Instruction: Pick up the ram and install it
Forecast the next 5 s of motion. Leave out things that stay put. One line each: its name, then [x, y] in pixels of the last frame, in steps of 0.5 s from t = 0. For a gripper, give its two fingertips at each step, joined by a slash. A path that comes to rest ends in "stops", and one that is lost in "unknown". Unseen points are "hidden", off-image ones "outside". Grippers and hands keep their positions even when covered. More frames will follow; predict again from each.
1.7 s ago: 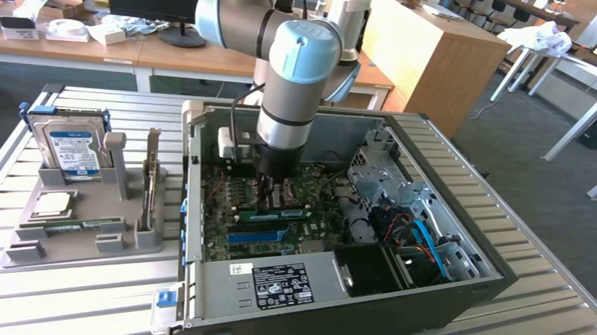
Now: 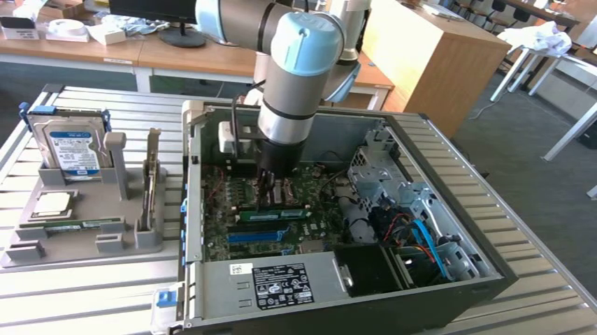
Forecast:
gripper: [263, 209]/[263, 209] [264, 204]/[264, 204] [265, 198]/[265, 198] [266, 192]/[266, 192] [267, 186]/[267, 186] [269, 180]/[269, 180] [270, 174]/[270, 174] [271, 169]/[271, 169] [272, 164]/[272, 164] stops

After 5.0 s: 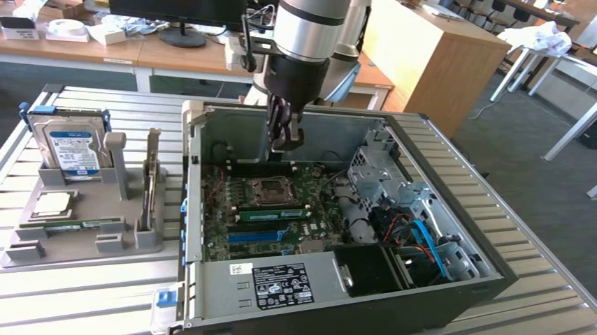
gripper: [273, 159]/[273, 159] [275, 159]/[275, 159] [279, 159]/[279, 159] [284, 159]/[284, 159] [290, 159]/[290, 160] [295, 160]/[295, 160] stops

